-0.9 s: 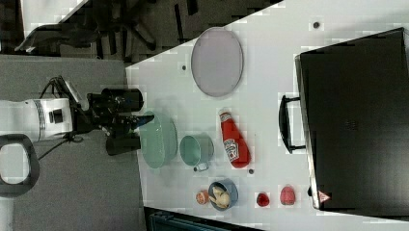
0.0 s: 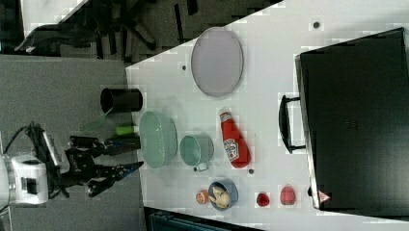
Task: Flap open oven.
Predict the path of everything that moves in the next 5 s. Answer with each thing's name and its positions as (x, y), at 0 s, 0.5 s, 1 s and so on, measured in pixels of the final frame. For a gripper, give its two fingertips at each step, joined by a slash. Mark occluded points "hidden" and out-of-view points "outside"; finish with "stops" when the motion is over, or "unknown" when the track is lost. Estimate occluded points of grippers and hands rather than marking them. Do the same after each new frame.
oven door with black handle: (303, 121) (303, 121) (303, 121) (303, 121) (303, 121) (303, 121) (302, 121) (298, 121) (293, 121) (289, 121) (289, 121)
black two-finger gripper: (139, 145)/(143, 163) (178, 149)/(182, 161) (216, 151)/(220, 157) (252, 143)/(257, 147) (278, 135)/(284, 137) (292, 129)/(300, 129) (295, 128)/(299, 127) (289, 128)/(293, 127) (282, 128)/(285, 127) (272, 126)/(275, 126) (257, 120)/(260, 120)

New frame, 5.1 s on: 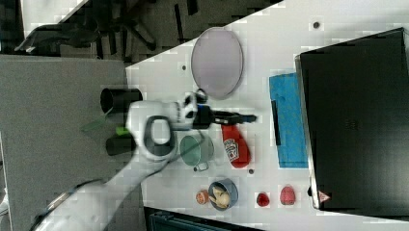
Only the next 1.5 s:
black two-finger gripper: (254, 118)/(257, 119) (202, 108)/(206, 111) (173, 121)/(176, 126) (158, 137)/(161, 143)

